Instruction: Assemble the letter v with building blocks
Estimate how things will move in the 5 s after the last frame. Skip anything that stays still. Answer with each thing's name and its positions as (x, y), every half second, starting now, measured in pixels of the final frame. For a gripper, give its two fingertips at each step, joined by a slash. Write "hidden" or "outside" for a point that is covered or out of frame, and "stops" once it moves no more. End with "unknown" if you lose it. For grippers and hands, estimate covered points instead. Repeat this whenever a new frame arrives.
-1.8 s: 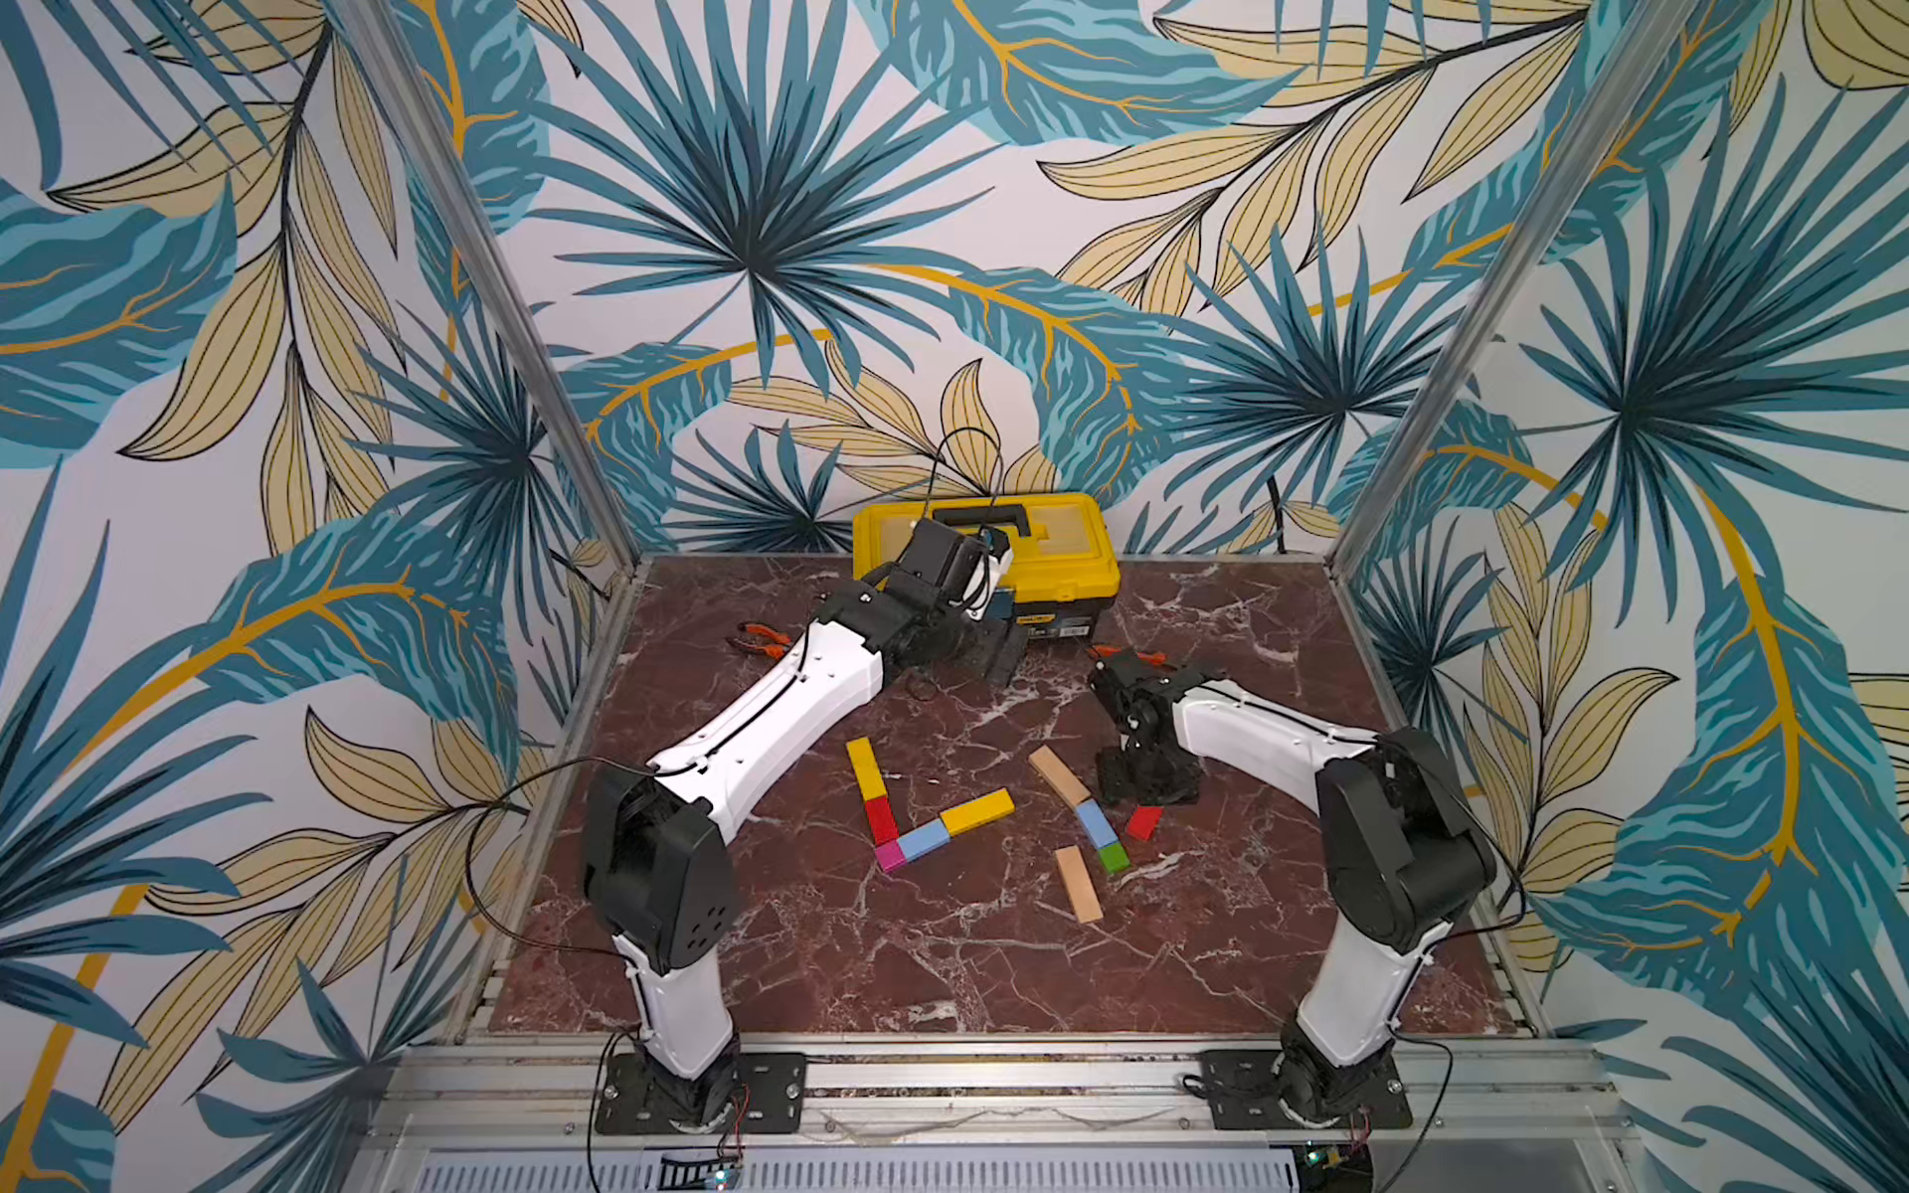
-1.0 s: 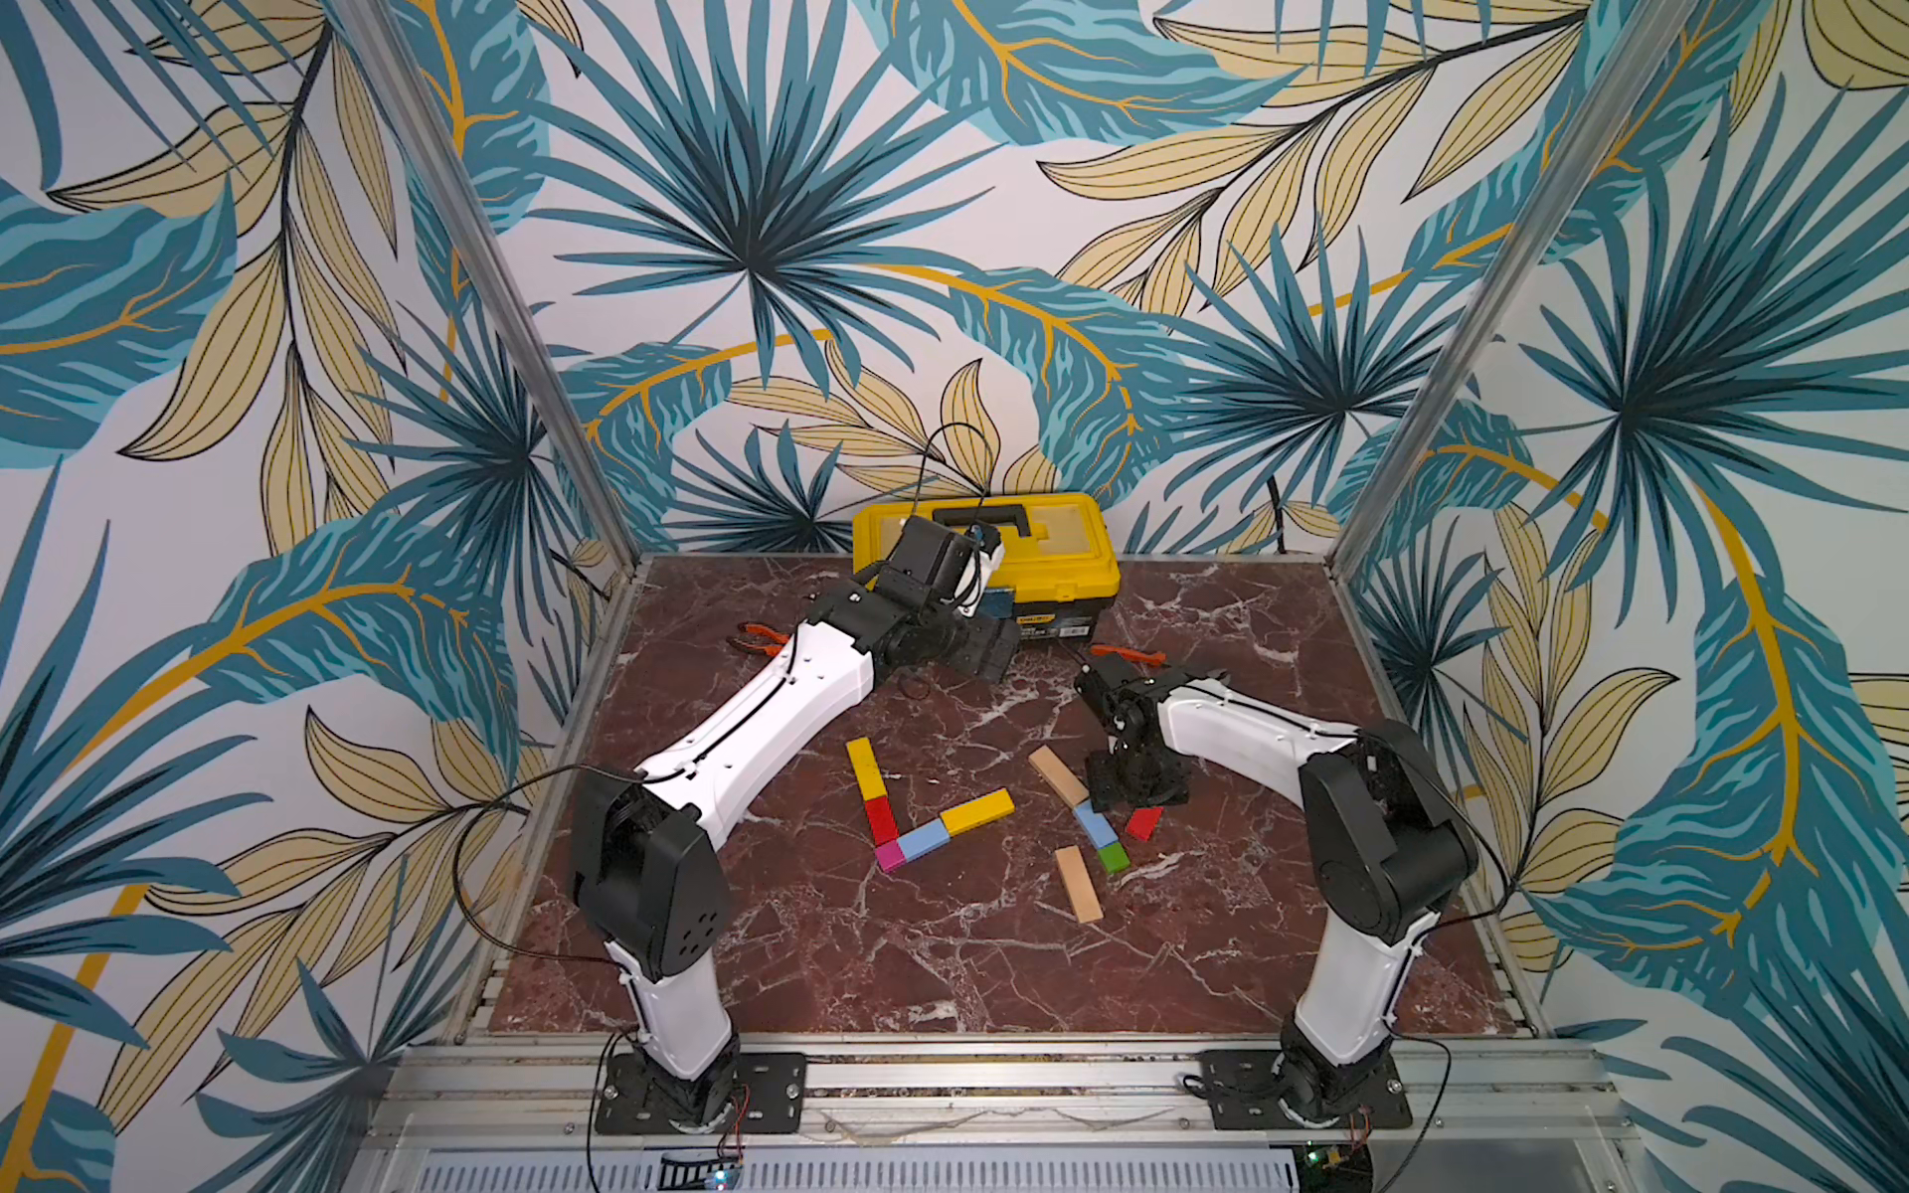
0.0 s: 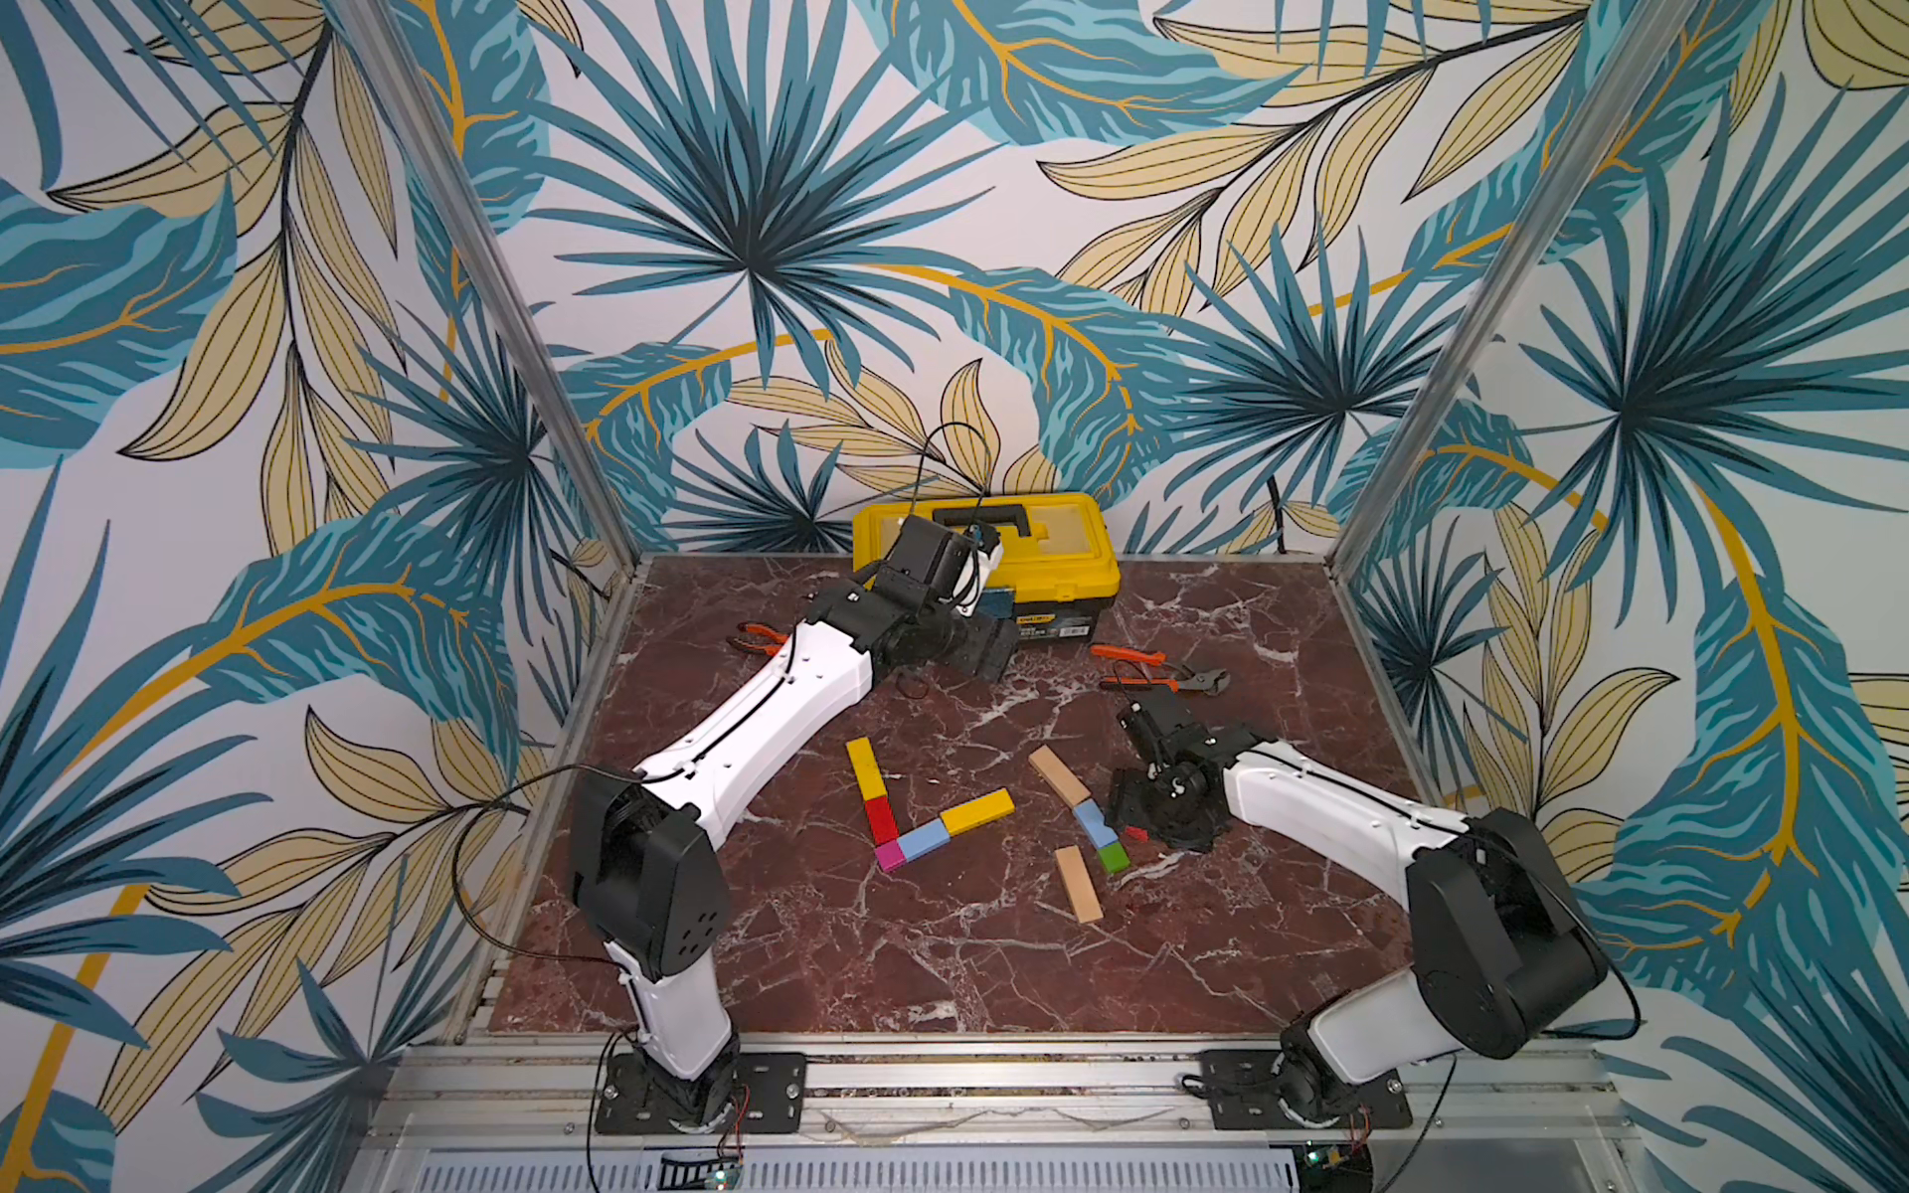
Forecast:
robot's left gripper: (943, 617)/(1012, 647) (943, 616)/(1012, 647) (942, 616)/(1012, 646) (964, 621)/(1031, 655) (1075, 700)/(1134, 749) (1154, 787)/(1201, 839) (1143, 799)/(1187, 846) (1134, 805)/(1174, 845) stops
robot's right gripper: (1114, 817)/(1171, 833) (1119, 810)/(1174, 827) (1134, 807)/(1188, 827) (1165, 770)/(1225, 800) (1260, 735)/(1311, 788) (1267, 773)/(1316, 828) stops

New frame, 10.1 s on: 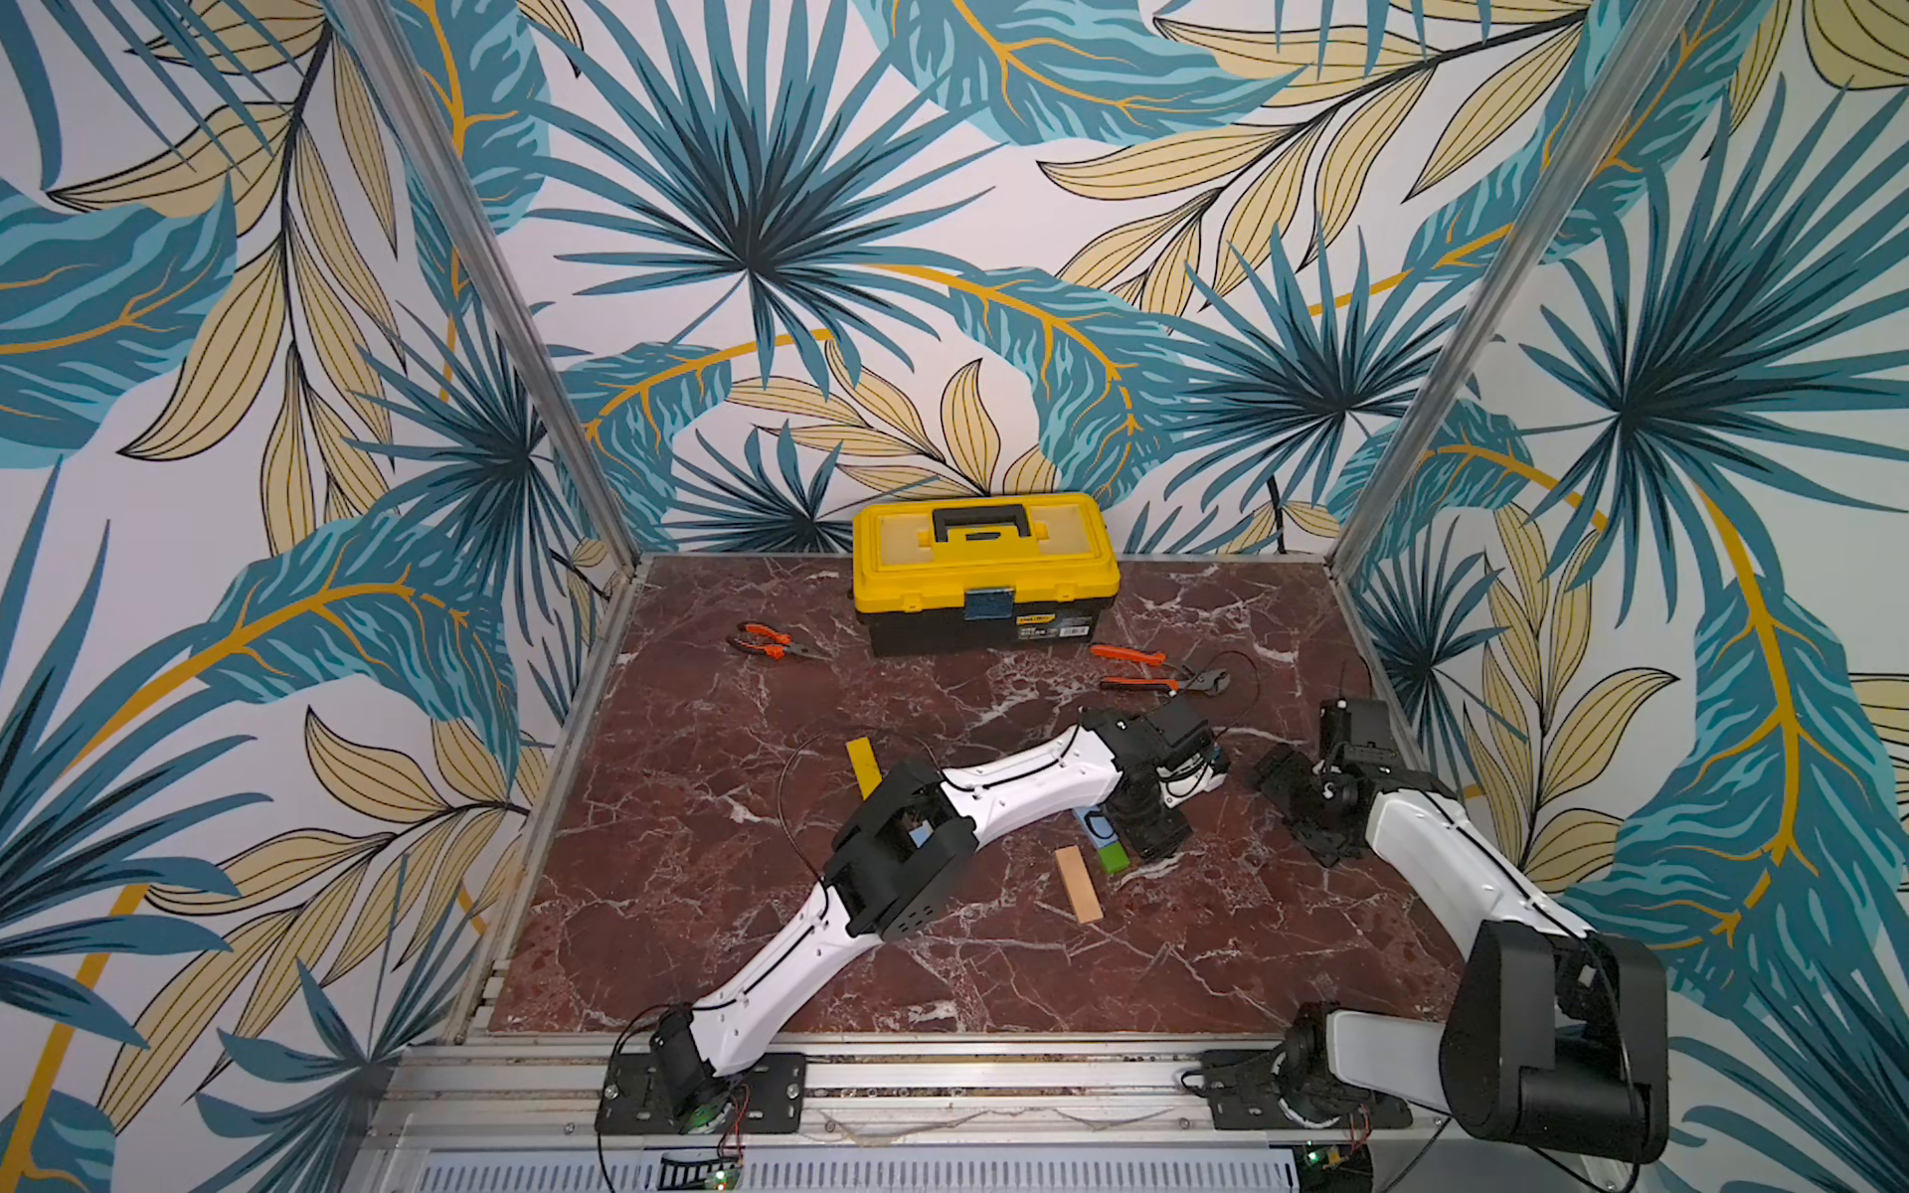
robot's right gripper: (1252, 781)/(1302, 832) (1253, 781)/(1303, 832) (1253, 781)/(1303, 832) (1253, 781)/(1303, 832) (1253, 781)/(1303, 832) (1253, 781)/(1303, 832) (1254, 779)/(1304, 830) (1240, 796)/(1292, 844) (1191, 834)/(1246, 873) (1172, 845)/(1227, 880) (1172, 840)/(1228, 875)

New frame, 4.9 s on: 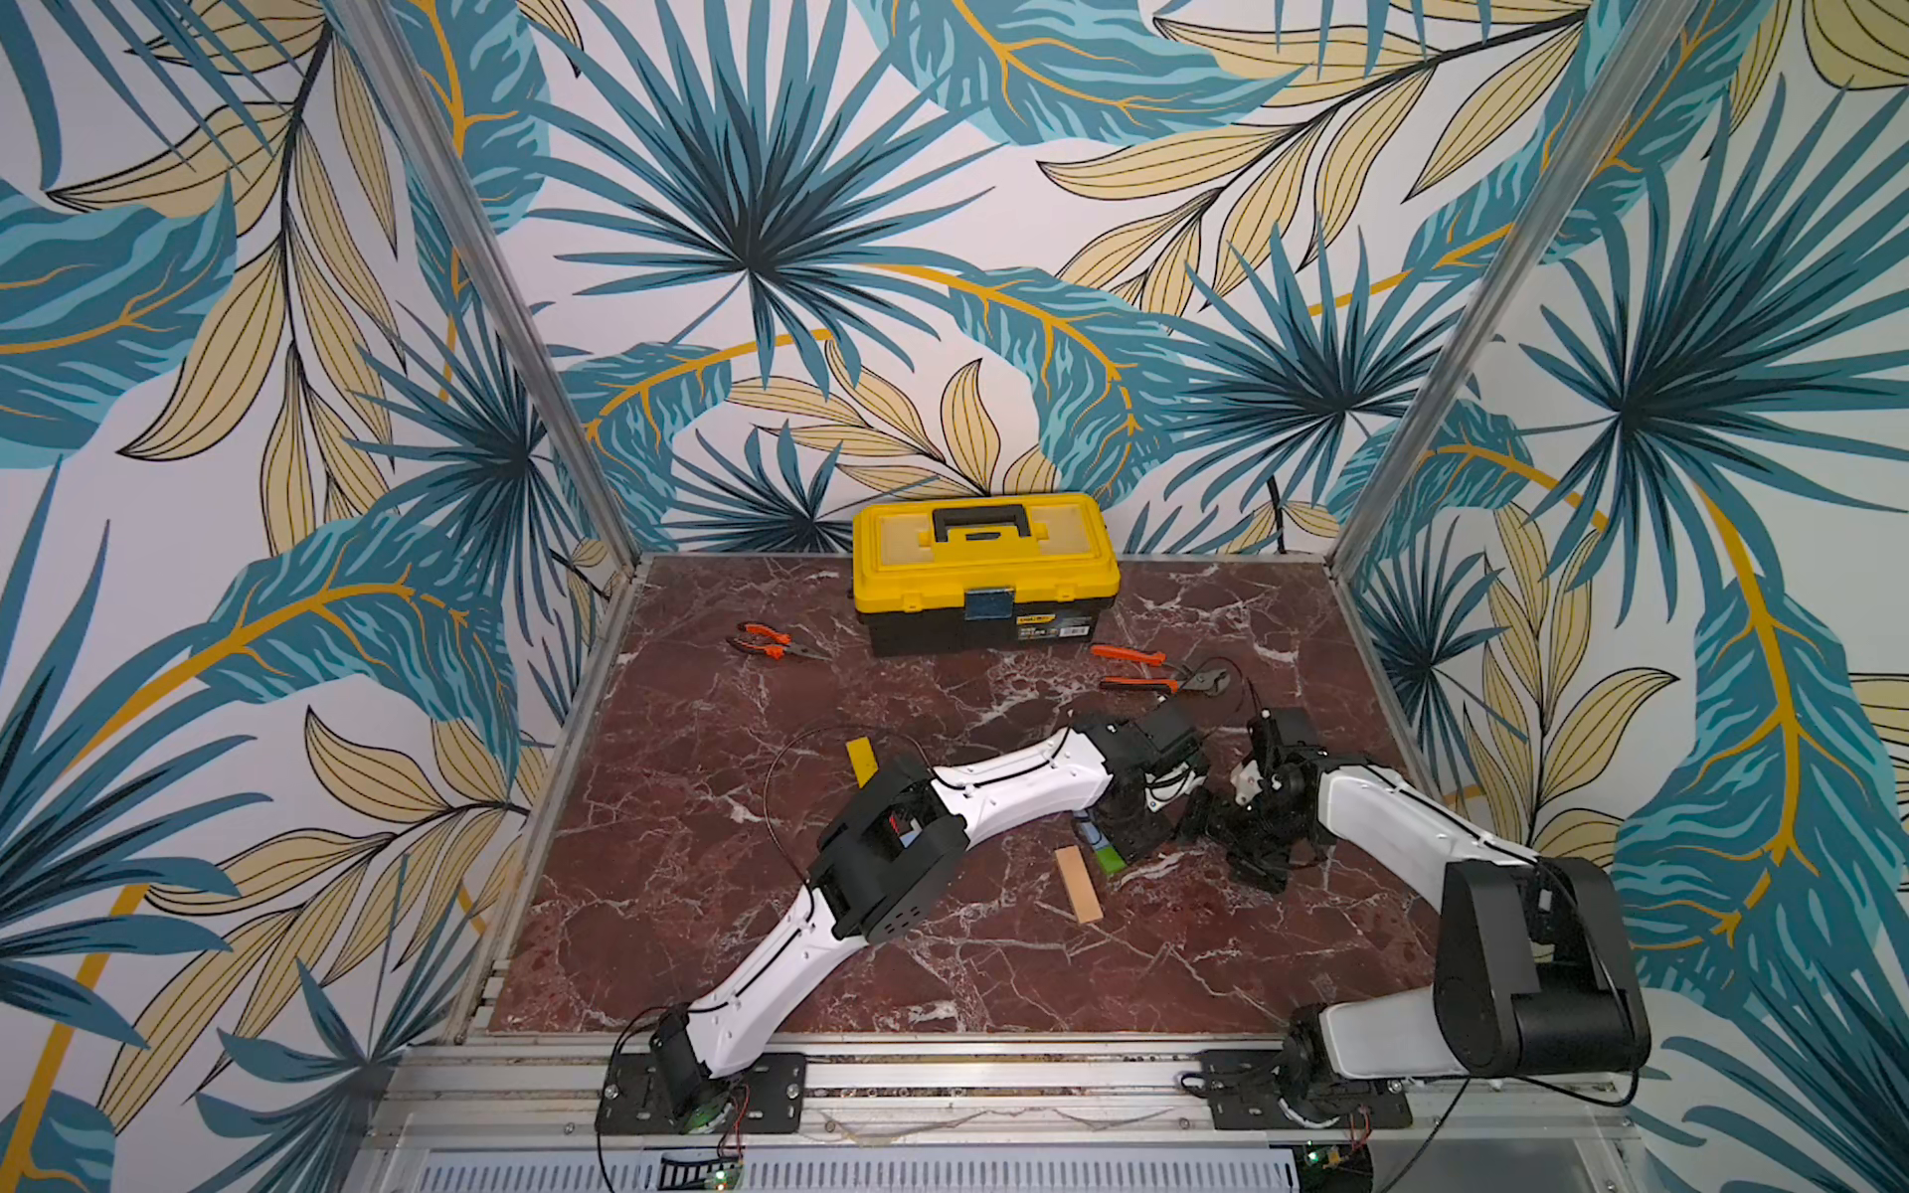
robot's left gripper: (1123, 824)/(1149, 856) (1122, 822)/(1147, 854) (1118, 817)/(1152, 858) (1115, 812)/(1153, 859) (1120, 796)/(1160, 843) (1121, 799)/(1161, 845) (1125, 792)/(1166, 839) (1095, 682)/(1146, 730) (993, 646)/(1052, 688) (960, 648)/(1021, 687) (954, 651)/(1016, 689)
robot's right gripper: (1171, 841)/(1227, 876) (1170, 840)/(1227, 874) (1170, 839)/(1227, 874) (1180, 819)/(1237, 854) (1180, 830)/(1236, 867) (1175, 822)/(1231, 858) (1177, 825)/(1232, 860) (1150, 858)/(1216, 869) (1101, 856)/(1167, 854) stops

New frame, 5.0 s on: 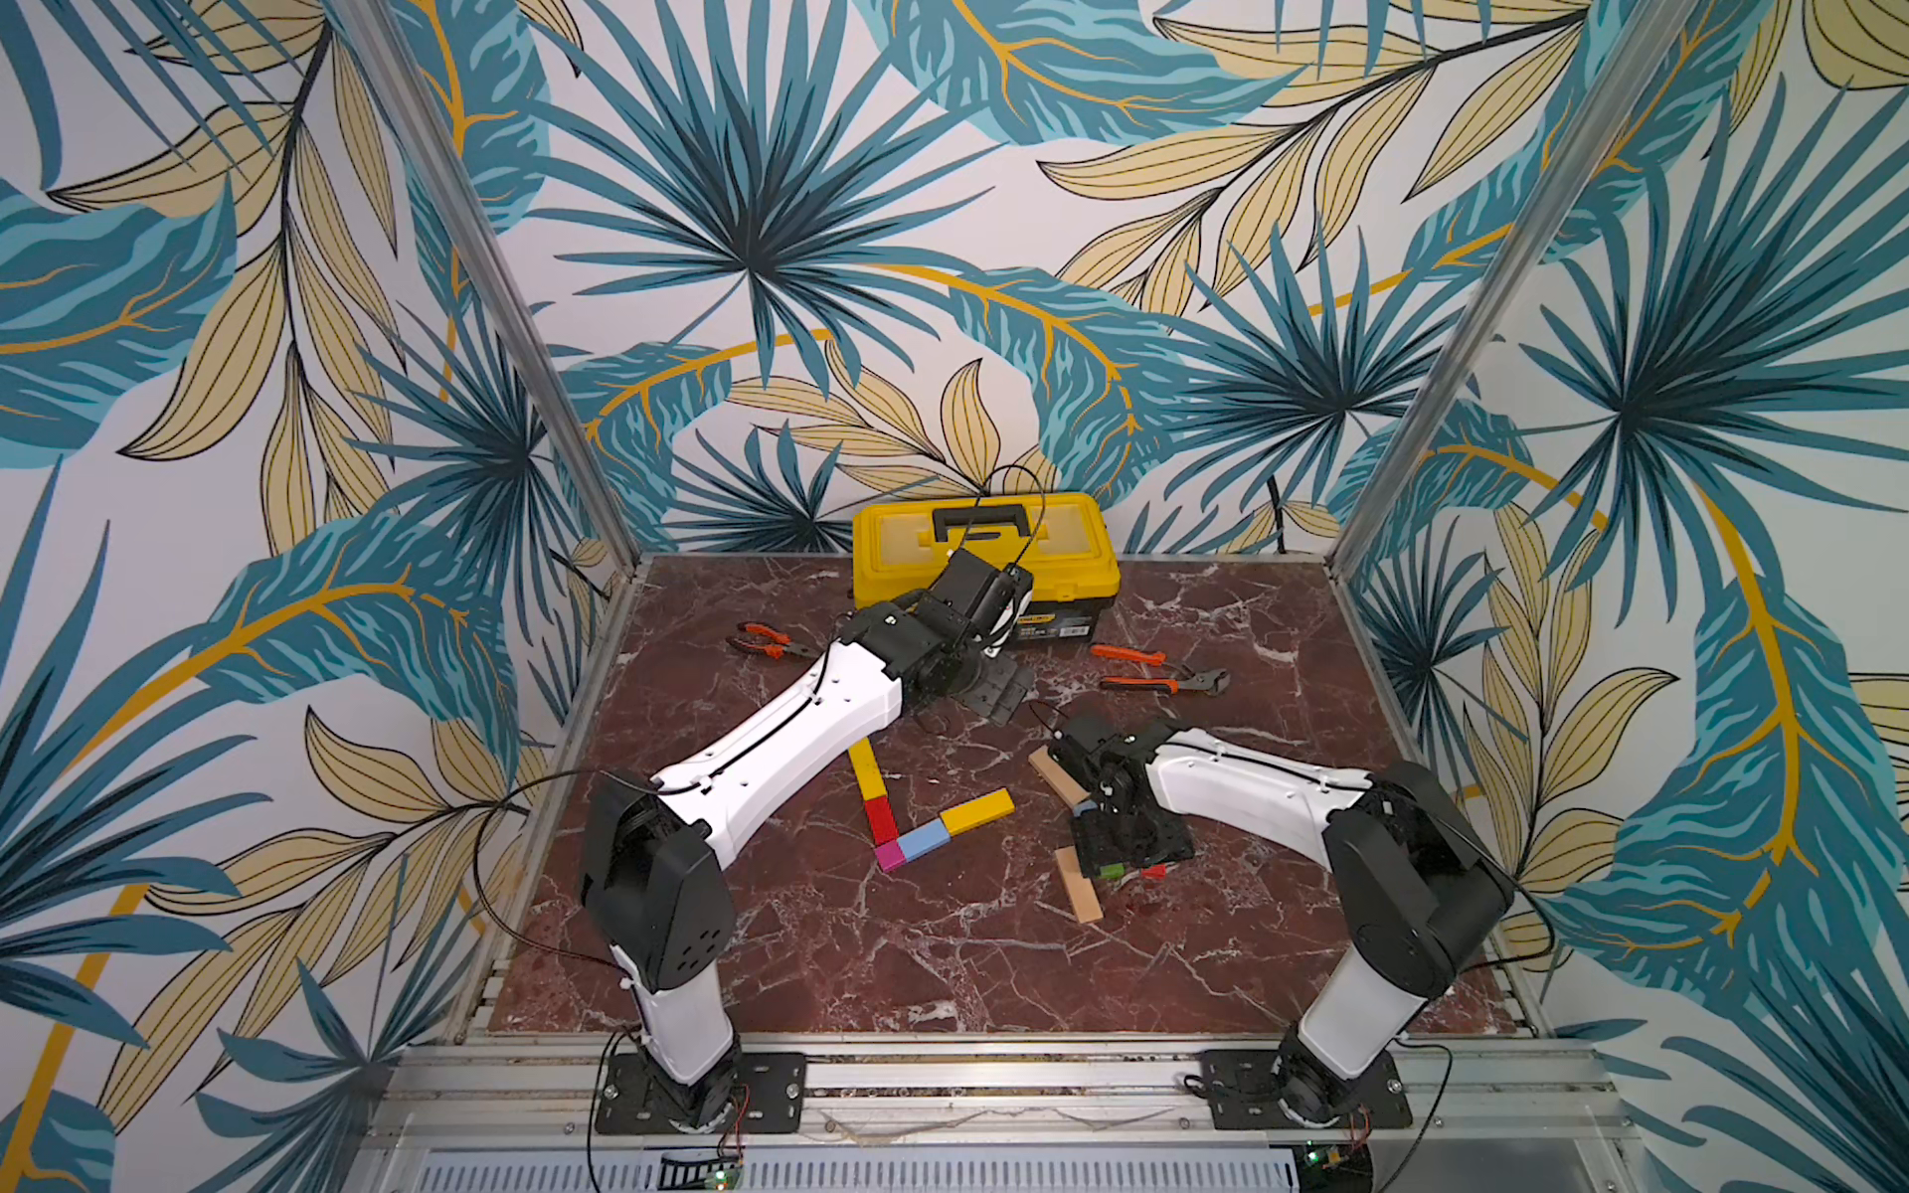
robot's right gripper: (1097, 868)/(1161, 856) (1097, 856)/(1161, 845) (1133, 834)/(1194, 841) (1135, 841)/(1194, 849) (1159, 843)/(1219, 856) (1147, 868)/(1205, 889) (1131, 881)/(1186, 906) (1122, 865)/(1177, 889) (1099, 851)/(1151, 873) (1084, 841)/(1138, 857) (1114, 868)/(1175, 874)

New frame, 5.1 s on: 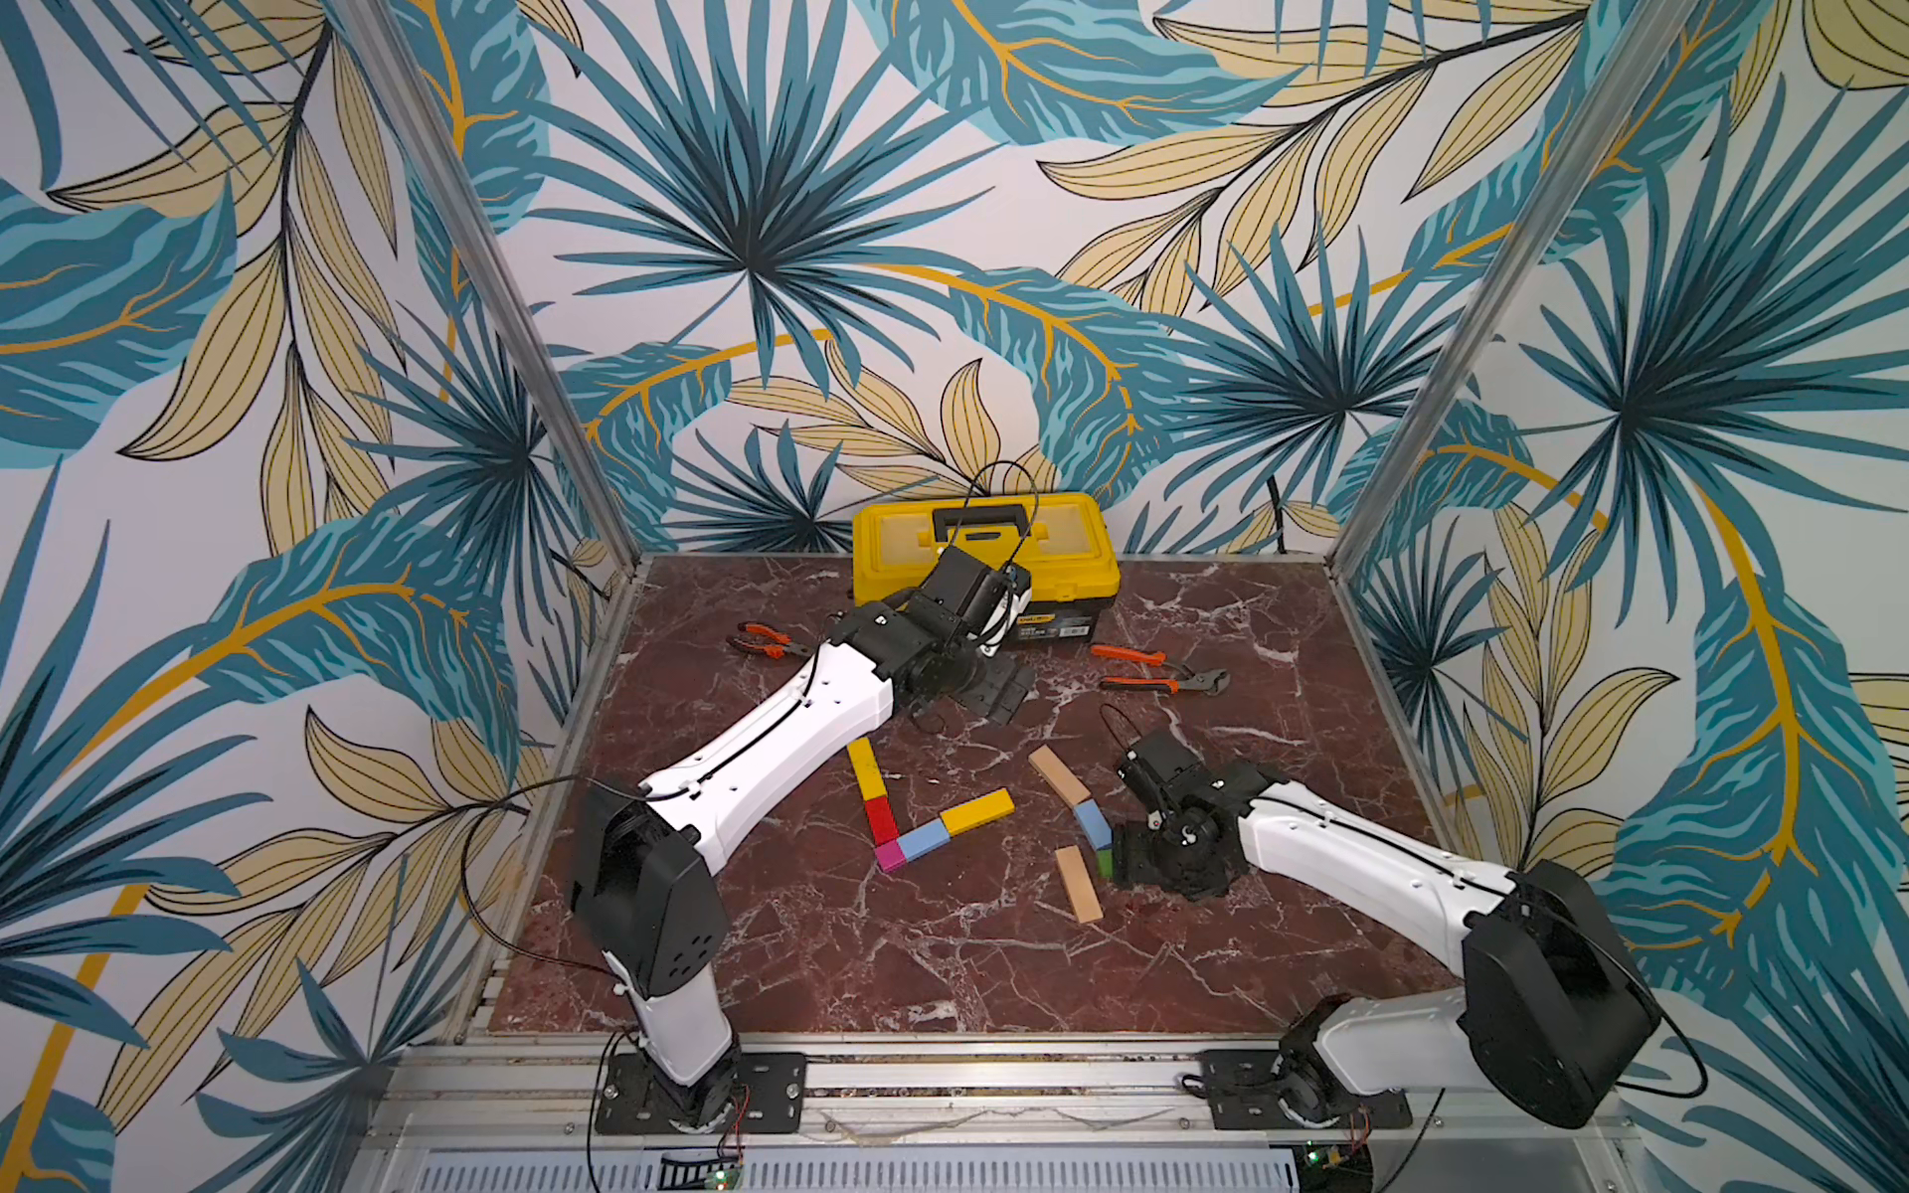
robot's right gripper: (1118, 875)/(1179, 881) (1122, 889)/(1184, 895) (1117, 875)/(1179, 882) (1127, 848)/(1192, 857) (1162, 826)/(1226, 847) (1185, 836)/(1249, 861) (1184, 840)/(1247, 863) (1178, 834)/(1240, 856) stops

